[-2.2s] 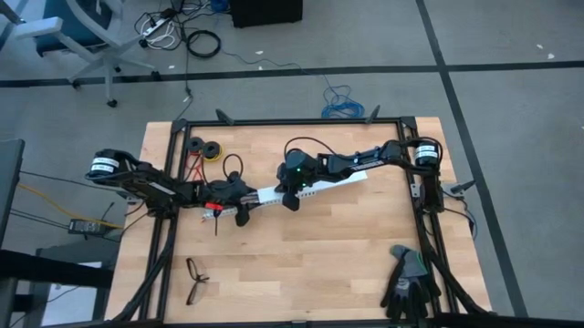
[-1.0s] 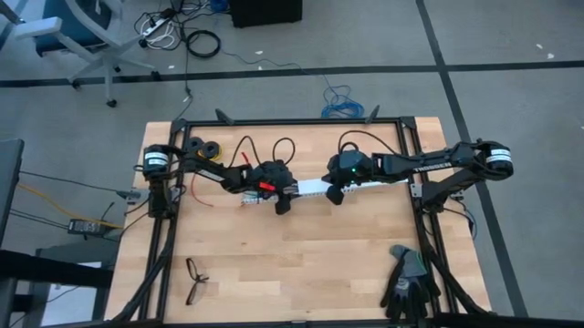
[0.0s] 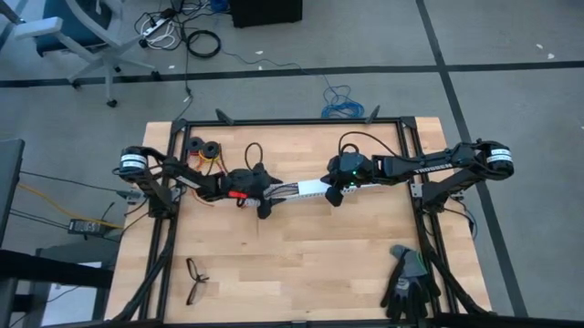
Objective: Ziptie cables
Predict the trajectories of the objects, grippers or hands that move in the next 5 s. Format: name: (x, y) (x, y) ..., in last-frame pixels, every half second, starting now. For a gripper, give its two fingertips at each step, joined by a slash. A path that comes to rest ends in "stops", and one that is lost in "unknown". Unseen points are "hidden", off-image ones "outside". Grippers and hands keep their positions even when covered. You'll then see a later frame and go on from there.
black zip tie: hidden hidden hidden (261, 216) (262, 215) (261, 214) (262, 212) stops
robot's right gripper: (321, 180)/(321, 180) (319, 179)/(319, 179) (316, 187)/(316, 187) (303, 194)/(303, 194) (302, 184)/(302, 184) (291, 197)/(291, 197) (294, 186)/(294, 186) (308, 180)/(308, 180) (313, 182)/(313, 182) (319, 191)/(319, 191) (302, 192)/(302, 192)

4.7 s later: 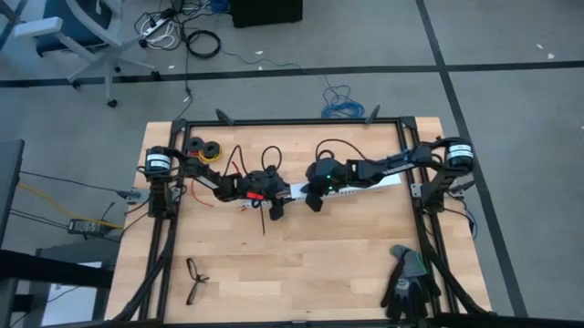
black zip tie: (262, 208) (262, 209) (256, 218) (251, 227) stops
robot's left gripper: (293, 187)/(295, 199) (293, 187)/(295, 203) (282, 187)/(286, 202) stops
robot's right gripper: (304, 194)/(304, 194) (303, 192)/(303, 192) (303, 192)/(303, 192) (302, 192)/(302, 192) (302, 192)/(302, 192) (301, 191)/(301, 191) (326, 185)/(326, 185) (301, 190)/(301, 190) (318, 189)/(318, 189) (294, 189)/(294, 189) (295, 188)/(295, 188)

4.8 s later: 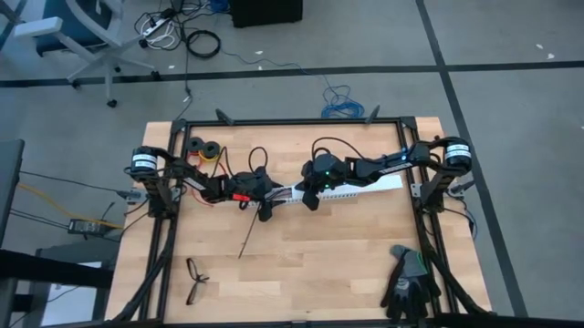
black zip tie: (250, 228) (260, 226) (266, 225) (266, 225) (266, 225) (266, 225) (266, 224) (263, 221) (260, 217) stops
robot's right gripper: (295, 189)/(295, 189) (295, 188)/(295, 188) (296, 189)/(296, 189) (321, 185)/(321, 185) (300, 194)/(300, 194) (321, 187)/(321, 187) (297, 193)/(297, 193) (303, 187)/(303, 187) (313, 183)/(313, 183) (311, 196)/(311, 196) (294, 190)/(294, 190)

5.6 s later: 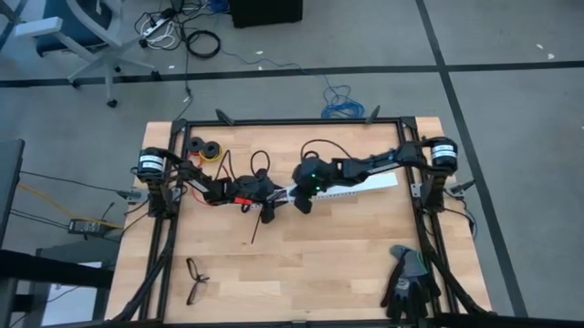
white slotted cable duct: (317, 190) (318, 191) (318, 192) (319, 193) (319, 193) (320, 193) (320, 193) (319, 193) (325, 194) stops
black zip tie: (260, 214) (260, 224) (259, 215) (249, 220) (246, 221) (245, 220) (245, 219) (250, 220) (259, 220) stops
bundle of coloured cables: (311, 190) (311, 192) (311, 193) (312, 195) (312, 195) (313, 195) (312, 195) (313, 194) (318, 195) stops
robot's left gripper: (285, 190)/(287, 202) (288, 189)/(290, 204) (285, 188)/(287, 204) (276, 195)/(278, 211) (276, 197)/(278, 212) (276, 198)/(278, 209) (277, 197)/(278, 208) (277, 193)/(280, 209) (287, 194)/(289, 209) stops
robot's right gripper: (294, 198)/(294, 198) (298, 188)/(298, 188) (305, 185)/(305, 185) (307, 183)/(307, 183) (312, 185)/(312, 185) (303, 197)/(303, 197) (283, 194)/(283, 194) (296, 187)/(296, 187) (299, 190)/(299, 190) (302, 189)/(302, 189) (309, 191)/(309, 191)

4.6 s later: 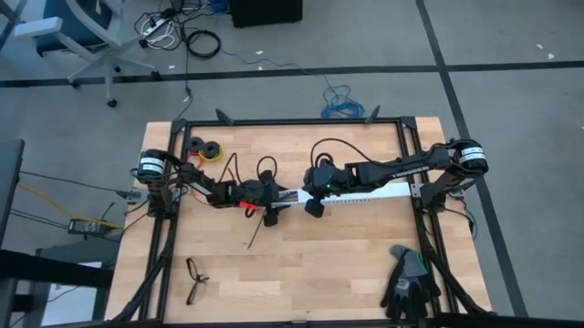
robot's right gripper: (303, 189)/(303, 189) (313, 191)/(313, 191) (321, 198)/(321, 198) (298, 191)/(298, 191) (304, 190)/(304, 190) (305, 191)/(305, 191) (306, 192)/(306, 192) (330, 191)/(330, 191) (308, 196)/(308, 196) (335, 193)/(335, 193) (302, 193)/(302, 193)

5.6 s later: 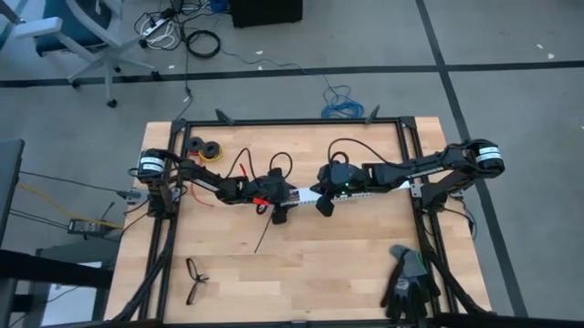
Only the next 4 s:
robot's right gripper: (311, 189)/(311, 189) (313, 189)/(313, 189) (332, 194)/(332, 194) (308, 200)/(308, 200) (336, 191)/(336, 191) (303, 196)/(303, 196) (315, 187)/(315, 187) (322, 185)/(322, 185) (324, 186)/(324, 186)

